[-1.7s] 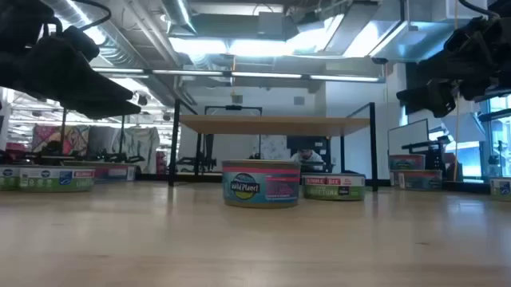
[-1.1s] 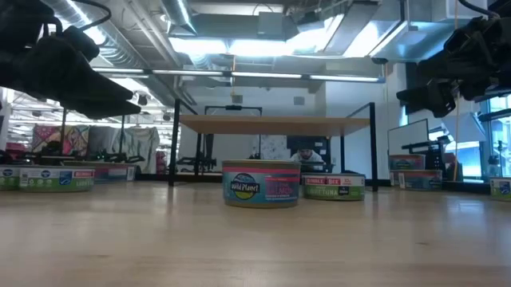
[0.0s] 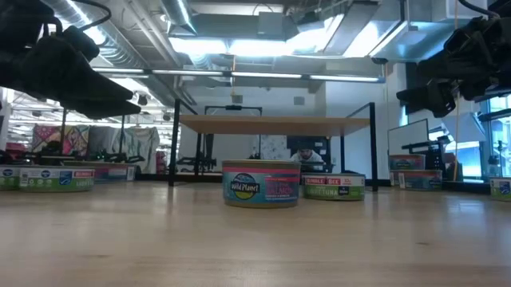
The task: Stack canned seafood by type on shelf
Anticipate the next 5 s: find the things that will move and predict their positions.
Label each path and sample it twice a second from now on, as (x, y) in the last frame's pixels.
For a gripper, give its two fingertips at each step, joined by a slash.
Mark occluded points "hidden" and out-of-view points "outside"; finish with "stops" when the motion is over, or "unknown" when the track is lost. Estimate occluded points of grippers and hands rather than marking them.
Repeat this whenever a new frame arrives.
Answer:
robot's left gripper: (140, 110)/(132, 97) (140, 110)/(132, 97) (141, 109)/(133, 94) (140, 111)/(133, 94) (150, 85)/(146, 59) (176, 93)/(177, 74) (192, 140)/(199, 135) (210, 167)/(216, 170) (224, 191)/(231, 193) (231, 192)/(238, 195) (231, 193)/(237, 195)
robot's right gripper: (415, 75)/(397, 99) (415, 75)/(397, 99) (411, 68)/(395, 93) (411, 68)/(395, 93) (410, 65)/(395, 93) (410, 65)/(395, 93) (396, 62)/(382, 88) (354, 92)/(346, 107) (312, 138)/(306, 139) (301, 169)/(296, 165) (290, 176)/(287, 172)

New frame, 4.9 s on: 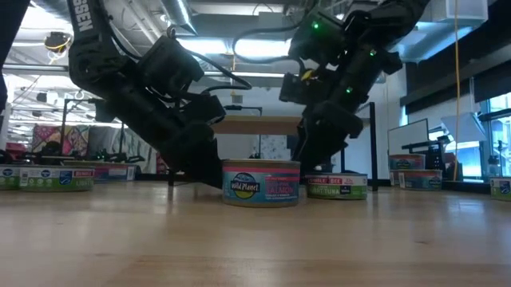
robot's left gripper: (231, 192)/(237, 195) (230, 194)/(236, 197) (232, 192)/(237, 195) (234, 190)/(239, 193) (231, 182)/(234, 185) (226, 187)/(229, 191) (223, 189)/(227, 193) (224, 189)/(227, 193) (223, 190)/(226, 194) (223, 189)/(227, 192) (225, 188)/(229, 191)
robot's right gripper: (293, 175)/(289, 170) (280, 200)/(279, 192) (259, 188)/(261, 181) (256, 196)/(259, 188) (253, 179)/(257, 173) (252, 177)/(251, 164) (261, 183)/(256, 163) (258, 179)/(251, 154) (255, 174)/(244, 143) (257, 174)/(247, 142) (258, 182)/(248, 159)

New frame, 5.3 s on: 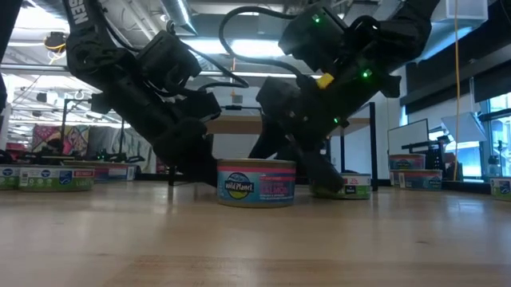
blue and pink salmon can: hidden hidden hidden hidden hidden hidden hidden (237, 167) (228, 163) (219, 161) (223, 158)
robot's right gripper: (254, 183)/(248, 169) (254, 182)/(249, 168) (268, 141)/(264, 130) (282, 166)/(279, 161) (266, 194)/(265, 187) (255, 189)/(255, 181) (253, 177)/(254, 171) (246, 167)/(247, 163) (236, 154)/(238, 151) (231, 149)/(233, 147) (250, 151)/(247, 146)

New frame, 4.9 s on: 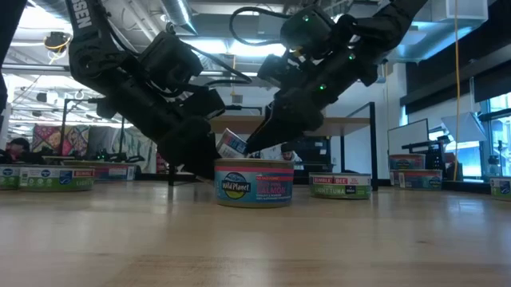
blue and pink salmon can: (223, 158) (223, 158) (223, 158) (223, 160) (228, 161) (232, 161) (236, 151) (253, 126) (290, 102) (313, 99) (320, 103)
robot's left gripper: (234, 183)/(239, 186) (234, 183)/(239, 186) (234, 183)/(239, 186) (233, 184)/(239, 187) (235, 183)/(239, 185) (234, 185)/(238, 187) (214, 190)/(220, 190) (183, 170)/(188, 170) (183, 160)/(189, 158) (186, 158)/(193, 155) (186, 158)/(193, 156)
robot's right gripper: (247, 148)/(246, 145) (263, 162)/(244, 134) (249, 155)/(228, 120) (238, 173)/(218, 136) (240, 173)/(222, 140) (238, 168)/(225, 145) (247, 160)/(238, 138) (260, 116)/(257, 97) (299, 85)/(299, 70) (327, 114)/(329, 102) (328, 119)/(329, 107)

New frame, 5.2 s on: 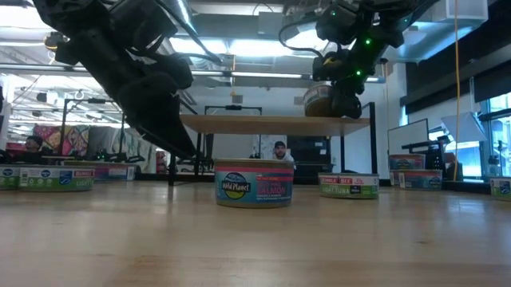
blue and pink salmon can: (321, 103) (320, 105) (319, 109) (319, 111) (321, 114) (325, 117) stops
robot's left gripper: (187, 158)/(193, 155) (187, 158)/(193, 155) (189, 156)/(195, 153) (191, 155)/(197, 152) (196, 151)/(202, 147) (196, 151)/(202, 147) (195, 149)/(198, 144) (199, 150)/(196, 140) (202, 196)/(195, 196) (196, 176)/(189, 172) (231, 143)/(231, 142)
robot's right gripper: (329, 120)/(330, 108) (333, 120)/(334, 102) (348, 103)/(345, 96) (312, 106)/(316, 98) (314, 111)/(322, 99) (322, 115)/(331, 103) (325, 73)/(324, 75) (349, 85)/(330, 101) (341, 159)/(322, 162) (341, 193)/(324, 190) (315, 173)/(303, 176)

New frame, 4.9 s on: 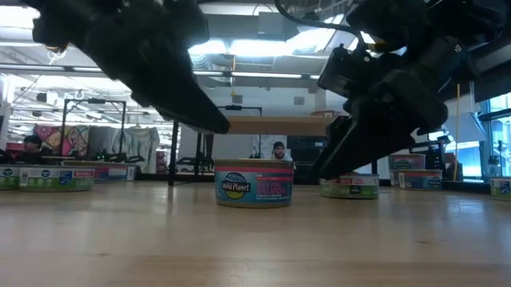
robot's left gripper: (227, 132)/(227, 130) (223, 162)/(223, 162) (215, 168)/(215, 168) (214, 169)/(214, 169) (216, 168)/(216, 168) stops
robot's right gripper: (320, 174)/(308, 177) (312, 171)/(301, 175) (305, 162)/(294, 167) (311, 172)/(294, 166) (313, 168)/(283, 134) (313, 165)/(276, 122) (299, 185)/(264, 137) (295, 190)/(263, 140) (284, 200)/(255, 149) (287, 206)/(257, 155) (289, 207)/(259, 157)

